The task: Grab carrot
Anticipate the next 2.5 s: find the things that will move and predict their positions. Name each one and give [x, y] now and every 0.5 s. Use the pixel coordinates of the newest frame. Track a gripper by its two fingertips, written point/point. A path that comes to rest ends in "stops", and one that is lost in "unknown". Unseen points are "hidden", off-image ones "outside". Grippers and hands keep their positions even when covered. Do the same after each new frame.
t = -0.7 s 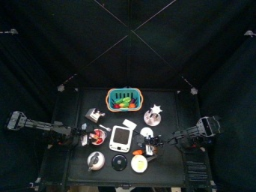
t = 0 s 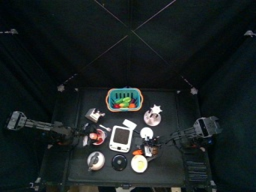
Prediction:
robot's right gripper: [141, 152]/[141, 144] [140, 155]/[140, 146] [139, 155]/[138, 146] [136, 155]/[136, 146] [135, 154]/[134, 146] [136, 152]/[135, 145]

